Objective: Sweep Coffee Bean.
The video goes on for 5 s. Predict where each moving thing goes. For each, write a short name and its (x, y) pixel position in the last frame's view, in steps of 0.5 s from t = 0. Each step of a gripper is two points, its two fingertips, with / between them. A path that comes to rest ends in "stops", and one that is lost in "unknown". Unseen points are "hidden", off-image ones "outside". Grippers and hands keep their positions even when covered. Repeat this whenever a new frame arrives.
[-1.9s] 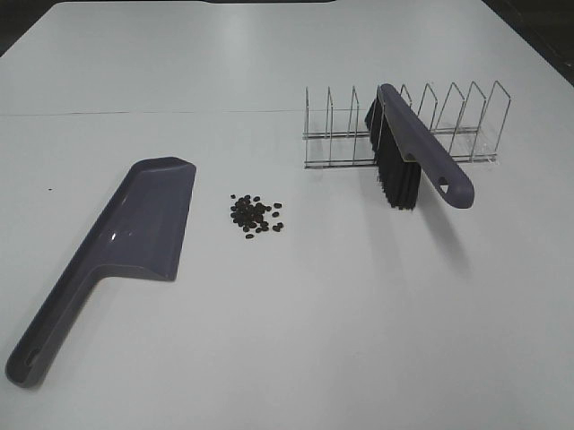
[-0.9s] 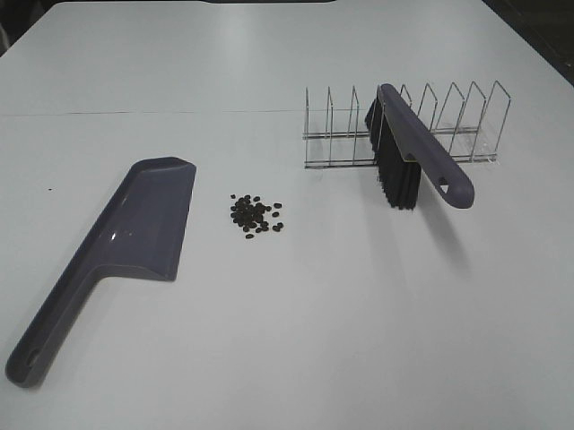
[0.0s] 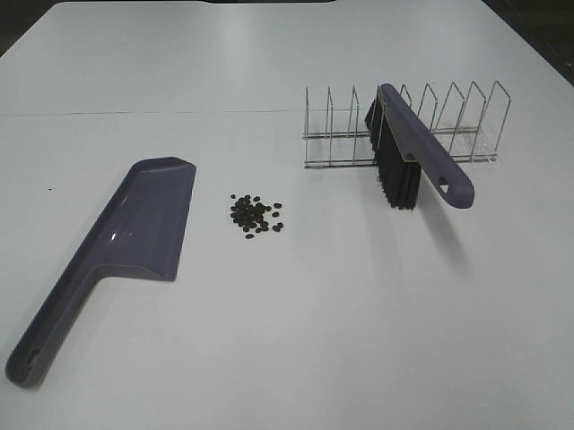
left gripper: outside outside outside outside outside outside outside (0, 279)/(71, 290) (7, 290)/(85, 301) (25, 296)/(103, 307) (54, 291)/(107, 300)

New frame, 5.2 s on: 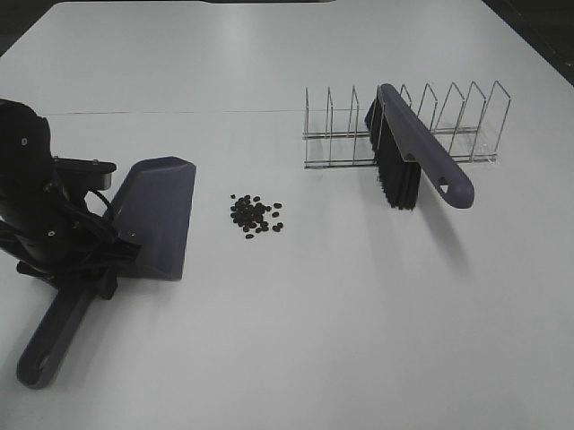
dark purple dustpan: (126, 247) (129, 246) (123, 246) (110, 248) (95, 250) stops
left gripper: (68, 292)/(107, 298) (73, 290)/(103, 296) (65, 291)/(95, 296) (49, 292)/(80, 297) (29, 290)/(61, 296) (30, 285)/(63, 291) stops
right gripper: outside outside outside outside outside outside outside outside (428, 101)/(510, 97) (372, 130)/(447, 126) (369, 149)/(437, 145)

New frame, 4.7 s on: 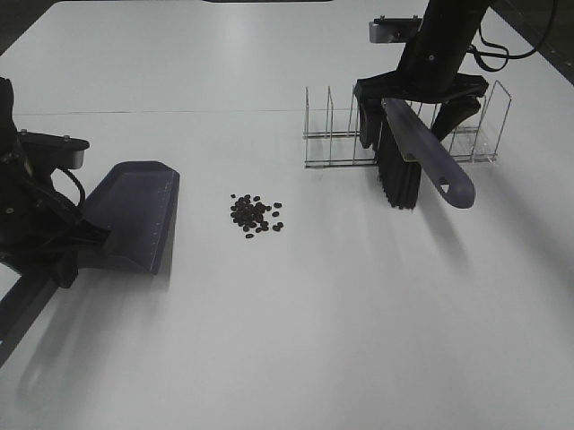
dark purple dustpan: (97, 246) (97, 246) (96, 246) (96, 245) (96, 245) (96, 245) (96, 243) (98, 241) (111, 246) (121, 258) (129, 266)
purple brush with black bristles: (412, 150) (412, 150) (412, 150) (413, 152) (412, 152) (411, 151) (411, 148) (418, 141) (451, 131) (435, 149) (411, 164)
left gripper: (32, 282)/(65, 288) (32, 283)/(65, 289) (32, 282)/(65, 288) (32, 281)/(65, 287) (32, 280)/(65, 287) (32, 280)/(65, 287) (33, 280)/(67, 286) (37, 278)/(70, 283) (48, 284)/(81, 290) (62, 301)/(93, 308) (72, 314)/(102, 321)
right gripper: (365, 148)/(434, 143) (370, 150)/(438, 145) (370, 150)/(438, 145) (368, 168)/(433, 161) (371, 172)/(430, 165) (384, 170)/(425, 165) (395, 167)/(424, 163) (402, 162)/(432, 158) (432, 157)/(467, 152) (417, 176)/(450, 166) (395, 192)/(426, 180)

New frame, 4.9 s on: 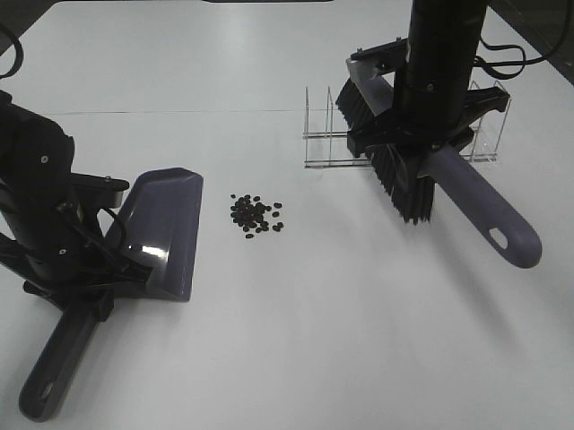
purple brush with black bristles: (423, 161) (378, 172) (356, 187) (336, 201) (374, 184) (377, 204) (336, 214) (292, 223) (248, 232) (201, 217) (222, 160)
pile of coffee beans: (254, 215) (254, 215) (254, 215) (254, 215) (254, 215) (254, 215) hidden hidden hidden (160, 228) (160, 232)
right gripper: (405, 189)/(438, 177) (366, 198)/(394, 187) (345, 211)/(372, 200) (325, 225)/(351, 213) (361, 208)/(388, 197) (366, 227)/(393, 215) (323, 237)/(352, 227) (276, 246)/(307, 240) (230, 254)/(263, 252) (187, 232)/(219, 232) (207, 186)/(239, 181)

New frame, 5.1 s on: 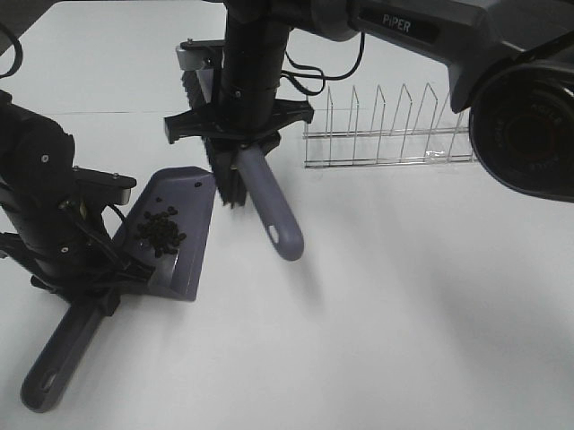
purple brush with black bristles: (237, 154) (316, 187) (319, 191) (267, 216) (215, 242) (208, 177) (265, 139) (388, 149) (448, 192) (474, 213) (462, 177)
pile of coffee beans: (161, 232) (161, 232) (161, 233) (160, 234) (159, 235) (156, 236) (155, 236) (155, 236) (154, 236) stops
right gripper: (223, 182)/(254, 175) (304, 212)/(332, 199) (308, 215)/(335, 202) (252, 241)/(283, 230) (197, 268)/(231, 257) (195, 203)/(228, 193) (250, 163)/(284, 155) (370, 171)/(405, 165) (429, 214)/(464, 207) (454, 235)/(490, 228) (443, 199)/(477, 193)

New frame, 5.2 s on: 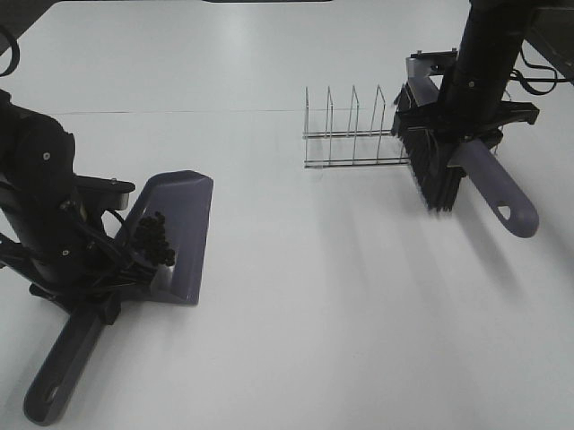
dark purple dustpan: (136, 269) (134, 271) (133, 272) (133, 272) (133, 272) (133, 272) (134, 271) (140, 261) (153, 245) (166, 230) (165, 230)
purple brush with black bristles: (454, 155) (439, 137) (435, 140) (430, 146) (428, 149) (427, 148) (430, 145) stops
pile of coffee beans: (152, 240) (150, 243) (150, 243) (150, 243) (150, 243) (150, 243) (150, 242) (151, 235) (163, 221) (174, 208) (173, 209)
left gripper: (79, 317)/(109, 324) (76, 320)/(107, 328) (75, 321)/(106, 329) (75, 322)/(106, 329) (75, 322)/(106, 329) (75, 322)/(106, 329) (76, 320)/(107, 327) (84, 311)/(116, 317) (100, 293)/(131, 298) (112, 276)/(145, 281) (91, 275)/(158, 286)
right gripper: (436, 176)/(468, 171) (424, 158)/(455, 153) (418, 161)/(448, 159) (413, 167)/(442, 165) (406, 168)/(444, 166) (400, 148)/(451, 146) (409, 128)/(452, 127) (419, 79)/(462, 84) (418, 73)/(461, 80) (417, 66)/(461, 75) (418, 55)/(464, 64)

